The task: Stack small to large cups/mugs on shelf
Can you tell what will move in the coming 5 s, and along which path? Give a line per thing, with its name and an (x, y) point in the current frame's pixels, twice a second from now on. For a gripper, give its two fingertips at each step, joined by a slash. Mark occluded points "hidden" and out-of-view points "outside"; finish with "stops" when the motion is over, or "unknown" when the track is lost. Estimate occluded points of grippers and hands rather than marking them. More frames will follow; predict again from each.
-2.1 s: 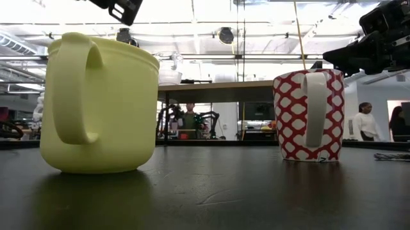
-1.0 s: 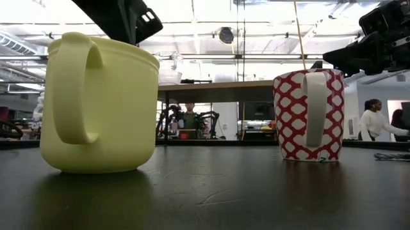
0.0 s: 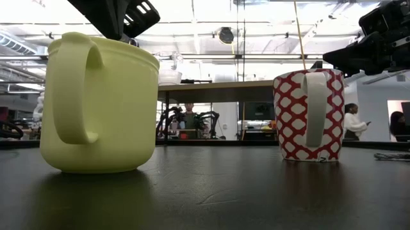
yellow mug: (99, 104) (99, 104) (99, 104) (99, 104) (99, 104) (99, 104) (96, 104) (83, 104) (74, 101) (80, 81) (90, 34)
left gripper: (119, 47)/(125, 43) (122, 38)/(128, 41) (136, 46)/(138, 47) (125, 64)/(143, 64) (122, 73)/(141, 72) (119, 83)/(138, 80) (116, 90)/(134, 87) (114, 92)/(127, 90) (114, 92)/(121, 90) (117, 73)/(125, 72) (118, 35)/(124, 35)

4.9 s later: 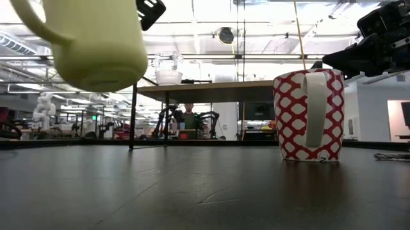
yellow mug: (92, 33) (82, 40) (77, 38) (82, 50) (88, 45) (106, 31) (110, 36) (130, 24) (154, 7) (171, 1) (183, 2)
left gripper: (120, 33)/(127, 33) (106, 44)/(112, 44) (97, 47)/(102, 45) (94, 56)/(99, 55) (94, 54)/(98, 52) (106, 44)/(111, 44) (109, 47)/(113, 47) (128, 32)/(132, 33) (151, 13)/(155, 14) (167, 7)/(171, 8) (179, 9)/(182, 11)

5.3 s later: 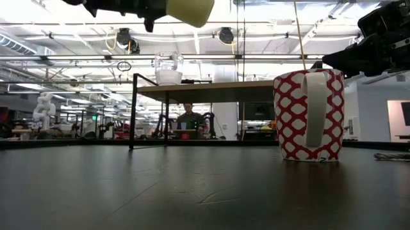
yellow mug: (190, 3) (213, 3) (226, 11) (221, 25) (213, 39) (209, 48) (207, 58) (209, 63) (213, 64) (211, 64) (205, 65)
left gripper: (185, 10)/(188, 12) (206, 9)/(209, 11) (218, 14)/(220, 16) (214, 26)/(216, 27) (207, 37)/(210, 38) (203, 45)/(206, 45) (201, 54)/(205, 54) (203, 58)/(206, 58) (206, 60)/(209, 60) (204, 60)/(208, 60) (199, 61)/(203, 61)

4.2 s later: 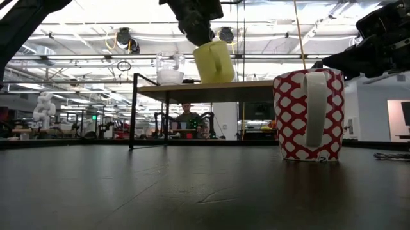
yellow mug: (214, 64) (208, 65) (202, 65) (202, 65) (203, 65) (204, 65) (205, 66) stops
left gripper: (208, 60)/(211, 60) (202, 60)/(206, 60) (197, 61)/(201, 61) (197, 61)/(201, 61) (198, 61)/(201, 61) (199, 64)/(202, 64) (199, 65)/(204, 65) (201, 63)/(209, 63) (201, 62)/(211, 62) (203, 47)/(210, 47) (206, 23)/(209, 22)

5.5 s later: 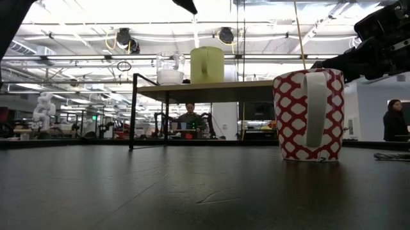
left gripper: (194, 15)/(197, 13) (166, 3)/(169, 2) (140, 1)/(145, 1) (123, 6)/(126, 8) (117, 22)/(117, 26) (108, 37)/(107, 42) (99, 53)/(97, 58) (95, 58)/(94, 63) (94, 60)/(94, 65) stops
right gripper: (321, 62)/(322, 65) (321, 62)/(322, 65) (321, 62)/(322, 65) (321, 62)/(322, 65) (321, 62)/(322, 65) (321, 61)/(322, 64) (321, 61)/(322, 64) (321, 61)/(322, 64) (337, 32)/(331, 61) (328, 32)/(326, 61) (316, 28)/(319, 55)

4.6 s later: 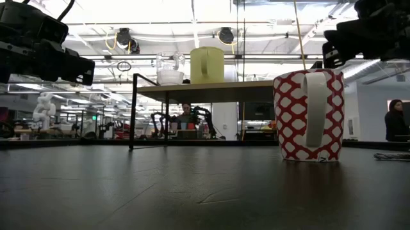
right gripper: (324, 33)/(324, 61) (313, 26)/(318, 54) (303, 19)/(311, 46) (297, 26)/(304, 45) (293, 41)/(297, 47) (290, 56)/(289, 49) (287, 63)/(285, 54) (285, 65)/(282, 60) (293, 59)/(275, 65) (300, 69)/(281, 76) (300, 76)/(281, 81)

